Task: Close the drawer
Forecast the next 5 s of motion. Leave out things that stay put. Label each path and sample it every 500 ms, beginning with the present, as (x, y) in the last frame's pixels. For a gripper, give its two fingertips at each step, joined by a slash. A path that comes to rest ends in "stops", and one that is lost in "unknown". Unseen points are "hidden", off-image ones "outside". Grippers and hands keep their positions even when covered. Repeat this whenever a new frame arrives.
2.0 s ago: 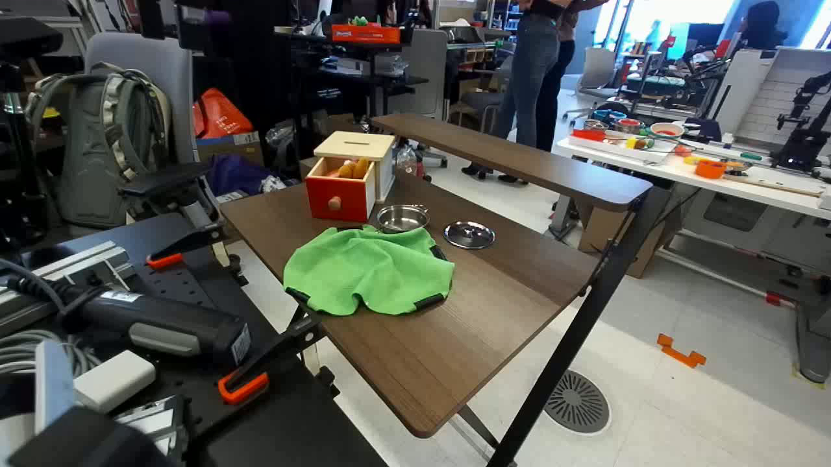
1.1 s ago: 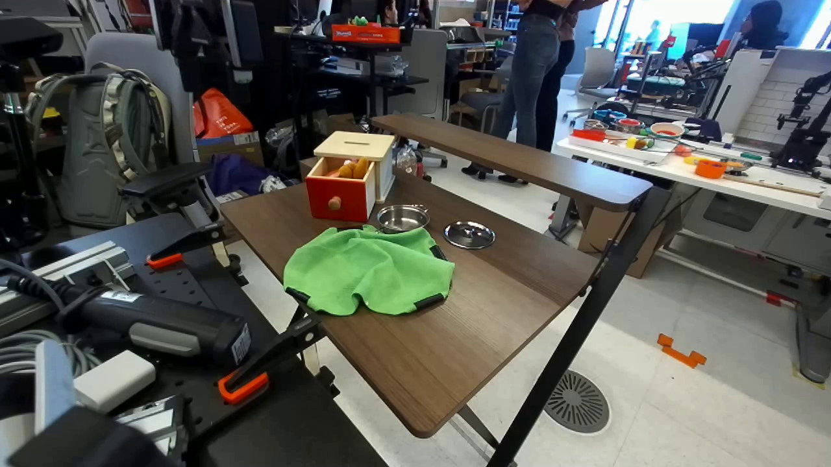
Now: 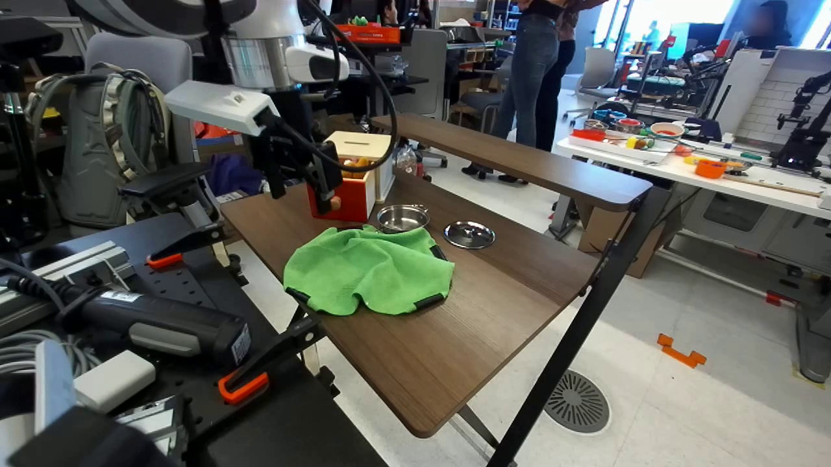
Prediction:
gripper: (325, 210)/(282, 196) (335, 221)/(294, 206) (343, 200)/(299, 190) (336, 209)/(292, 197) (346, 216)/(303, 205) (349, 217)/(306, 207) (352, 212)/(309, 203) (345, 213)/(320, 208) (340, 214)/(328, 212) (340, 214)/(328, 212) (343, 203)/(332, 201)

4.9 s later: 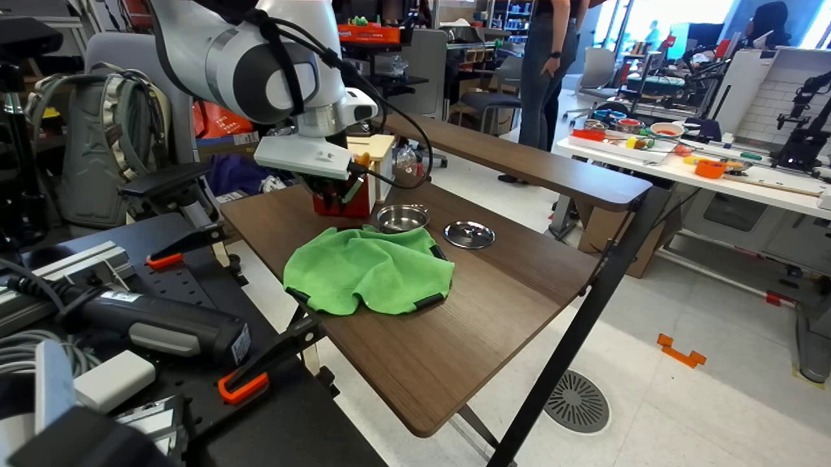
gripper: (342, 208)/(331, 206) (343, 198)/(332, 196) (346, 198)/(335, 196) (347, 199)/(336, 197) (348, 196)/(338, 195) (350, 194)/(339, 192) (351, 193)/(340, 192) (351, 193)/(341, 191) (367, 189)/(339, 185) (378, 190)/(339, 185) (378, 190)/(339, 185)

